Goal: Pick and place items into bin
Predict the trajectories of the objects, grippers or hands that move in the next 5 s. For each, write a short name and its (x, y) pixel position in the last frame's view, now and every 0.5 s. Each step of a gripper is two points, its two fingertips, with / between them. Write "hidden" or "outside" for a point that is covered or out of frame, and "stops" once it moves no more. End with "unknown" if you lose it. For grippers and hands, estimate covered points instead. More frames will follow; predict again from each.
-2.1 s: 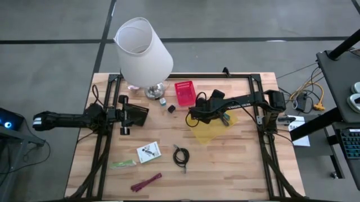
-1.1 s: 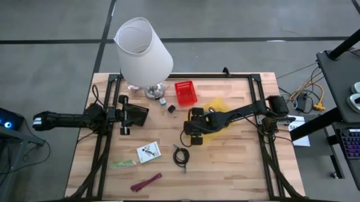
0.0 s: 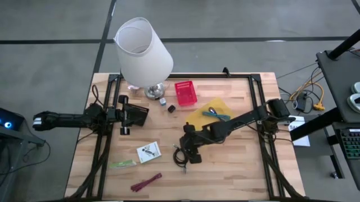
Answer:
black coiled cable: (181, 158) (181, 158) (181, 158) (181, 158) (181, 158) (181, 158) (181, 158) (181, 157) (181, 157) (181, 155) (183, 147)
robot's right gripper: (182, 151)/(182, 146) (184, 166)/(182, 162) (186, 164)/(184, 159) (185, 164)/(183, 158) (180, 165)/(177, 159) (187, 163)/(184, 157) (185, 161)/(182, 155) (184, 166)/(180, 160) (183, 164)/(181, 161) (184, 162)/(183, 162) (186, 152)/(186, 152)

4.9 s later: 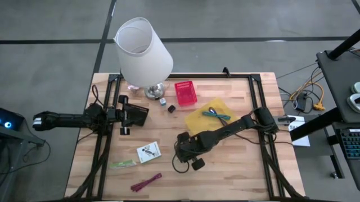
black coiled cable: (182, 149) (187, 140) (200, 131) (201, 130) (203, 131) (206, 132) stops
robot's left gripper: (142, 110)/(142, 117) (142, 110)/(142, 117) (142, 110)/(142, 117) (142, 110)/(142, 117) (142, 110)/(142, 117) (142, 110)/(142, 117) (142, 110)/(142, 117) (142, 111)/(143, 117) (144, 110)/(144, 117) (151, 119)/(149, 126) (164, 122)/(162, 129)
robot's right gripper: (185, 154)/(185, 154) (191, 147)/(191, 146) (202, 138)/(202, 138) (201, 135)/(201, 132) (201, 135)/(201, 128) (194, 139)/(194, 132) (202, 136)/(201, 129) (207, 135)/(207, 128) (206, 128)/(206, 122) stops

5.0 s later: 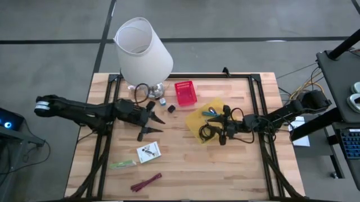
maroon bundled cable: (146, 182) (146, 182) (146, 182) (146, 182) (146, 182) (146, 182) (146, 182) (146, 182) (146, 182) (146, 182) (152, 177)
robot's left gripper: (164, 122)/(162, 129) (160, 135)/(160, 139) (152, 146)/(154, 150) (154, 158)/(157, 162) (148, 165)/(153, 168) (151, 172)/(155, 176) (152, 175)/(155, 179) (154, 177)/(157, 182) (154, 179)/(157, 184) (155, 181)/(155, 182) (159, 179)/(159, 180)

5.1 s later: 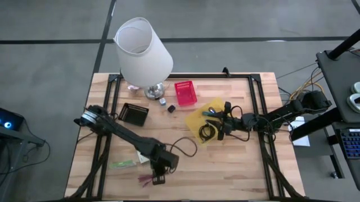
maroon bundled cable: (153, 176) hidden hidden (200, 123) (201, 121) (203, 130) (204, 134) stops
robot's left gripper: (163, 175)/(163, 175) (190, 143)/(190, 143) (199, 129)/(198, 129) (203, 118)/(203, 118) (202, 114)/(201, 115) (202, 112)/(201, 121) (191, 112)/(190, 121) (177, 117)/(179, 125) (169, 127)/(171, 135) (160, 138)/(162, 145) (162, 136)/(165, 144)
robot's right gripper: (205, 119)/(206, 116) (205, 120)/(206, 116) (205, 120)/(206, 116) (205, 120)/(206, 116) (205, 120)/(206, 116) (205, 120)/(206, 116) (205, 120)/(206, 116) (205, 120)/(206, 116) (205, 120)/(206, 116) (205, 120)/(206, 116) (206, 138)/(205, 134)

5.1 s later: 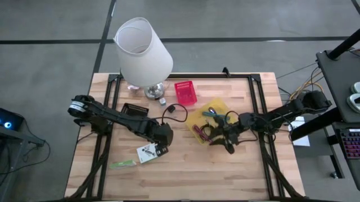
robot's left gripper: (162, 136)/(165, 144) (160, 136)/(162, 144) (159, 136)/(162, 144) (159, 136)/(162, 144) (157, 141)/(159, 149) (146, 139)/(148, 147) (143, 139)/(146, 147) (146, 140)/(149, 148) (150, 137)/(152, 145) (152, 141)/(153, 149) (153, 144)/(154, 152)
robot's right gripper: (208, 144)/(206, 140) (207, 151)/(204, 147) (205, 141)/(203, 138) (203, 130)/(203, 128) (198, 132)/(198, 129) stops

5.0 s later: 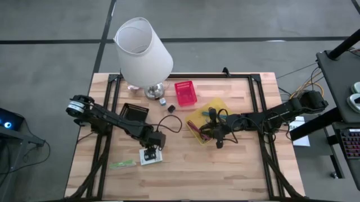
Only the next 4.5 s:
white product box: (151, 155) (151, 155) (151, 155) (152, 155) (149, 152) (146, 147) (141, 131) (134, 119) (133, 115) (132, 111)
robot's left gripper: (153, 144)/(154, 152) (151, 144)/(152, 151) (151, 145)/(152, 152) (154, 150)/(154, 152) (155, 151)/(155, 151) (149, 140)/(149, 140) (145, 122)/(145, 122) (137, 110)/(137, 111) (137, 105)/(137, 105) (136, 102)/(136, 102)

